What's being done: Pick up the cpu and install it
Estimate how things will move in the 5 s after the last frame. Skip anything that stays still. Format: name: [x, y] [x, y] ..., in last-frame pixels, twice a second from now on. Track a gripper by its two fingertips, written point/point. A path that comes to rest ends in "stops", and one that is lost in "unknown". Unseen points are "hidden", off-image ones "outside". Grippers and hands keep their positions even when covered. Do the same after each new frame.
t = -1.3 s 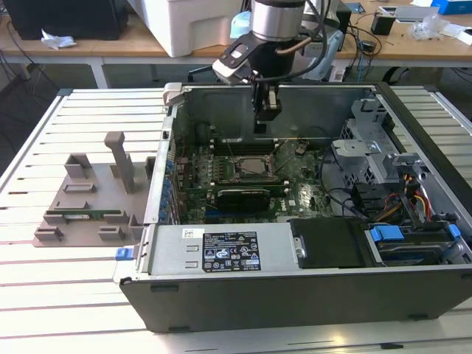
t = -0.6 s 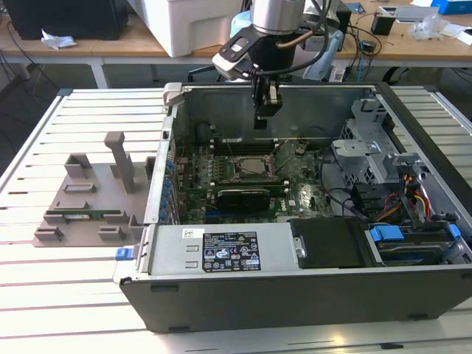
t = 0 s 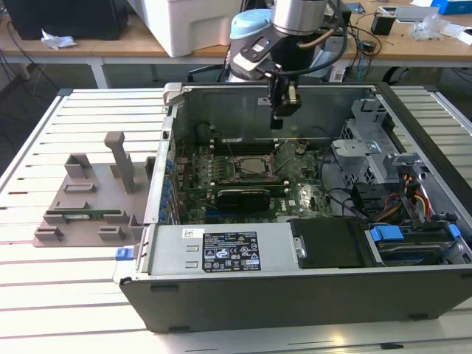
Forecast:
metal CPU socket retention bracket: [281, 156] [281, 156] [281, 156] [281, 156] [281, 156] [277, 155] [275, 155] [273, 155] [272, 155] stops
black robot gripper: [276, 129]/[276, 126] [291, 133]/[291, 130] [301, 139]/[301, 136] [300, 145]/[300, 142] [297, 150]/[297, 148] [293, 150]/[293, 148] [289, 151]/[289, 148] [287, 151]/[287, 148] [285, 151]/[285, 148] [283, 151]/[283, 148] [281, 151]/[281, 148]

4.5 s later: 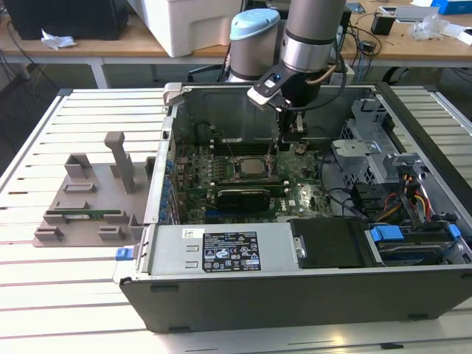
metal CPU socket retention bracket: [271, 155] [269, 155] [259, 162] [252, 167] stops
black robot gripper: [283, 151]/[283, 148] [281, 151]/[281, 148] [277, 152]/[277, 149] [273, 153]/[273, 150] [259, 158]/[259, 155] [243, 164]/[243, 161] [238, 166]/[238, 163] [239, 167]/[239, 164] [243, 167]/[243, 164] [246, 167]/[246, 164] [251, 162]/[251, 159]

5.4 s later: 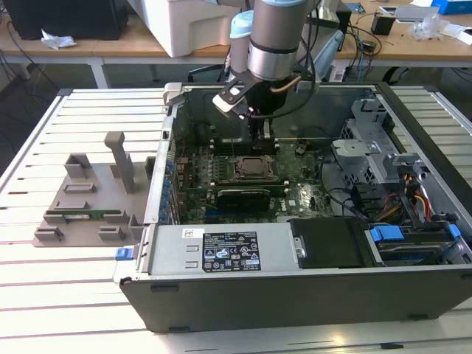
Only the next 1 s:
black robot gripper: [255, 155]/[255, 152] [256, 147]/[256, 144] [256, 142]/[256, 139]

